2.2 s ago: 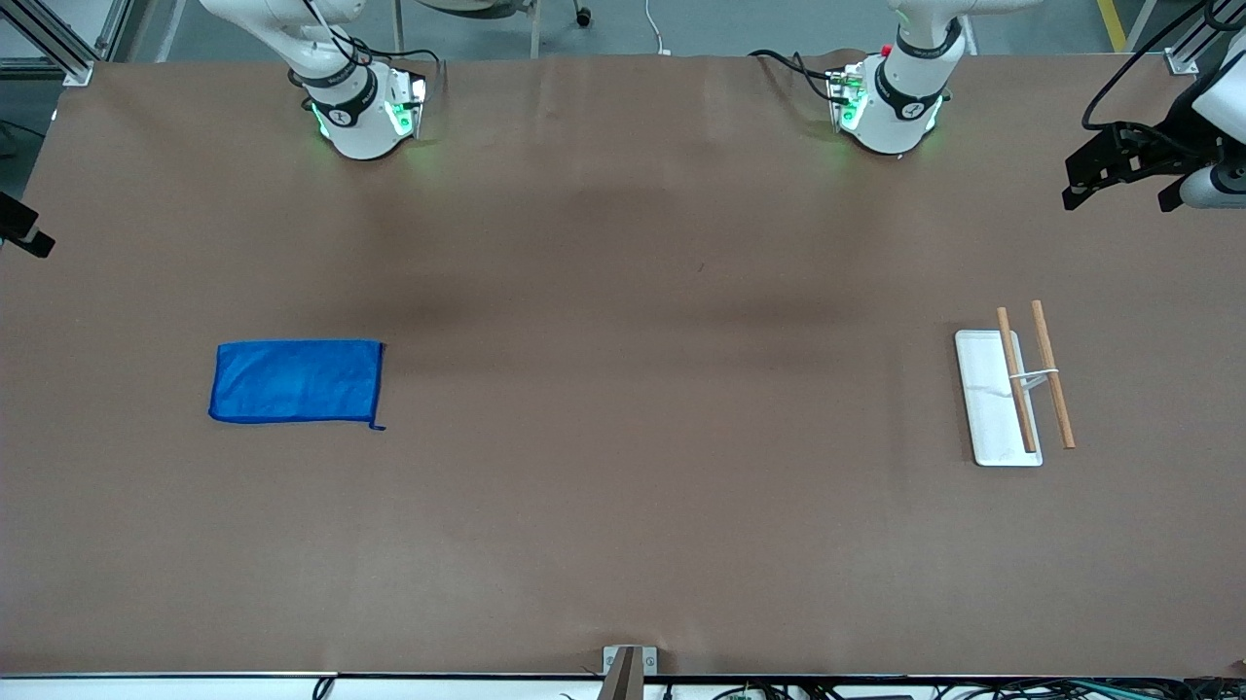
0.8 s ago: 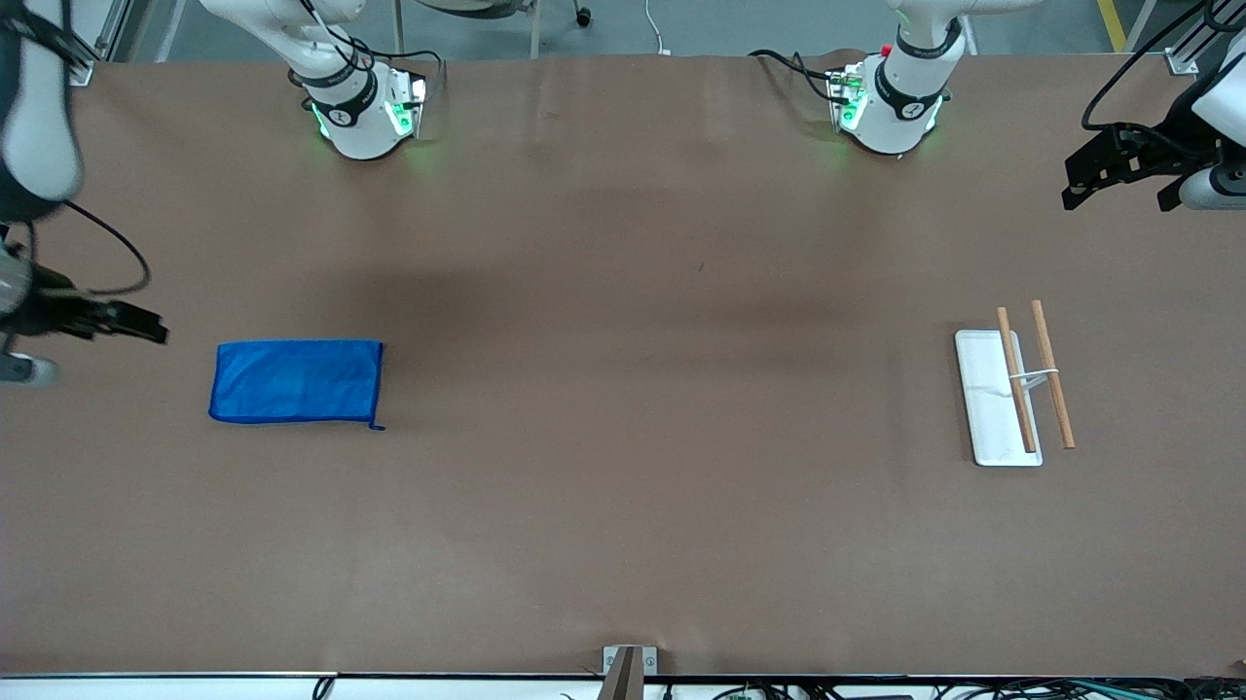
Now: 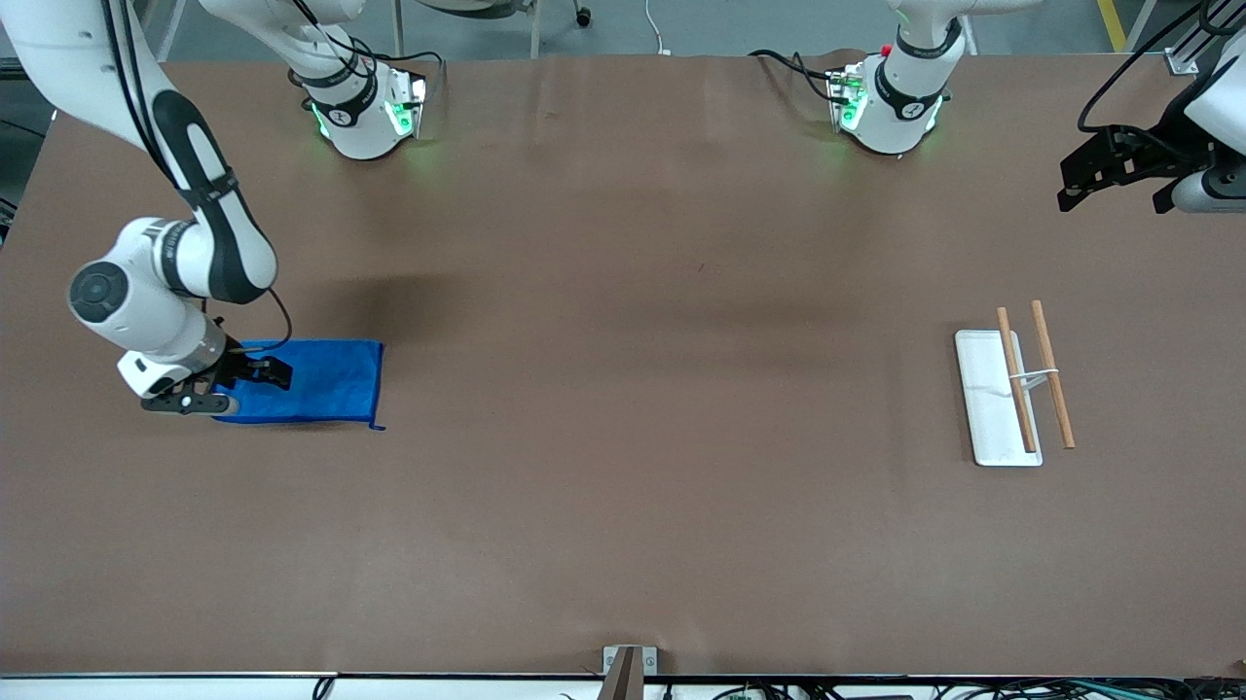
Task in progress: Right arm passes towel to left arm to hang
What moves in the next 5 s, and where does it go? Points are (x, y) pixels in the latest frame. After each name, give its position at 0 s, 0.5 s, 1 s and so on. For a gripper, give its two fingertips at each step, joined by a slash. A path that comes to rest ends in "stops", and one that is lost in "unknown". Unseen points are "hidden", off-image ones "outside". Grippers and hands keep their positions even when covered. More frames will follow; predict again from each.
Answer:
blue towel: (298, 381) (298, 381) (298, 381) (281, 379) (258, 377) (370, 379) (508, 370) (600, 322) (664, 288) stops
robot's left gripper: (1064, 205)/(1152, 206) (1064, 205)/(1152, 206) (1065, 205)/(1152, 206) (1067, 205)/(1154, 206) (1064, 204)/(1152, 206) (1054, 203)/(1142, 206) (882, 244)/(946, 271) (728, 314)/(758, 340) (709, 312)/(712, 326) (730, 312)/(718, 318) (693, 308)/(678, 314)
robot's right gripper: (231, 383)/(282, 384) (251, 382)/(297, 383) (272, 384)/(287, 384) (266, 374)/(267, 374) (234, 369)/(235, 369) (348, 366)/(349, 366) (486, 352)/(487, 352) (608, 297)/(608, 297) (664, 259)/(664, 259) stops

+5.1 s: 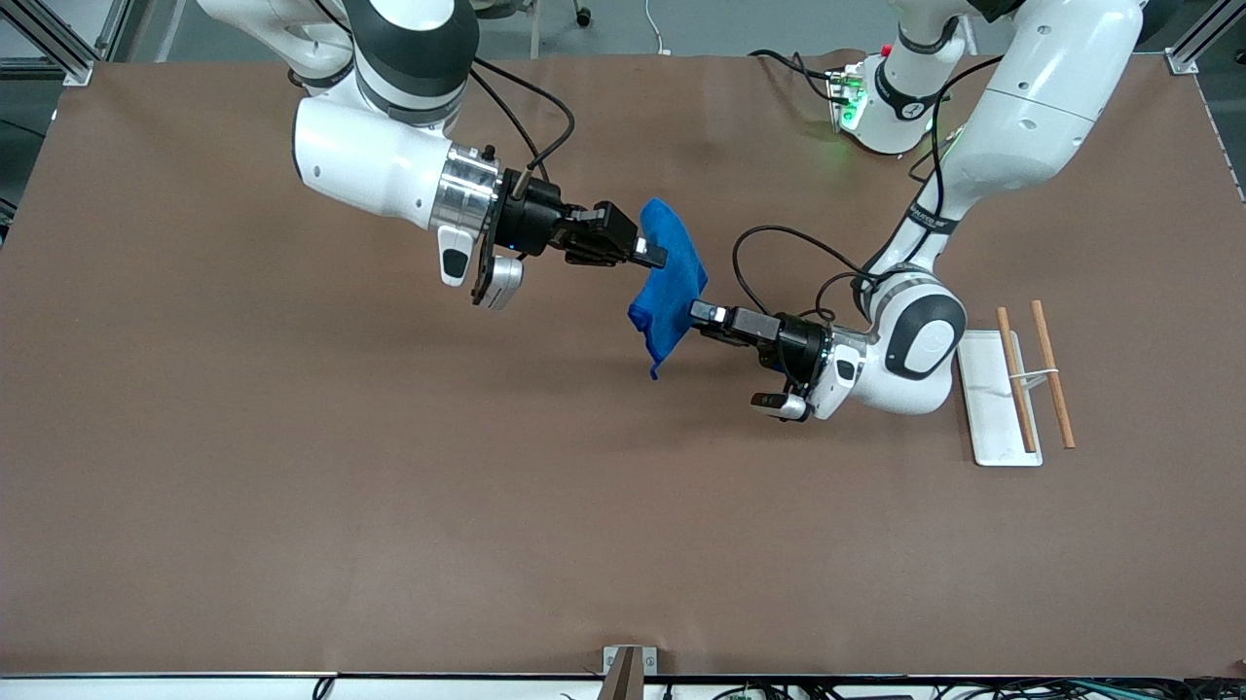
blue towel: (666, 286) (671, 291) (682, 299) (766, 322) (857, 347) (931, 366) (983, 378) (1018, 383) (1038, 383) stops
robot's left gripper: (690, 307)/(676, 312) (685, 313)/(680, 315) (706, 316)/(705, 316) (768, 311)/(769, 311) (849, 346)/(850, 346) (968, 358)/(969, 357) (1050, 365)/(1052, 364) (1072, 369)/(1073, 368) (1111, 362)/(1112, 361) (1127, 374)/(1128, 373) (1122, 382)/(1132, 377)
robot's right gripper: (665, 260)/(666, 259) (665, 260)/(666, 259) (663, 261)/(666, 260) (571, 329)/(598, 318) (397, 398)/(438, 394) (207, 386)/(261, 390) (60, 310)/(128, 320) outside/(41, 234) outside/(42, 245) outside/(38, 249) outside/(31, 249)

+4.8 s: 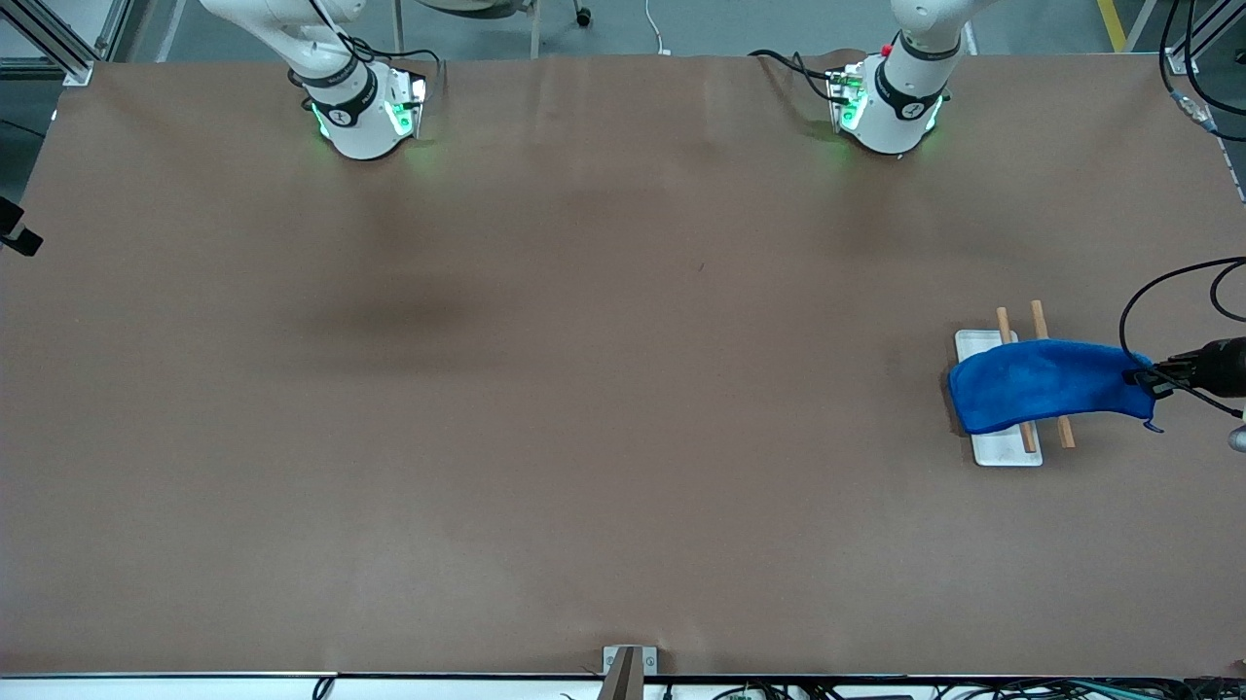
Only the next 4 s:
blue towel: (1047, 385) (1016, 385) stops
robot's left gripper: (1128, 379)/(1131, 377) (1128, 392)/(1157, 377) (1184, 374)/(1242, 351) (1203, 304)/outside (1160, 221)/outside (1087, 223)/(1179, 221) (1052, 203)/(1140, 202) (1054, 195)/(1142, 193) unknown

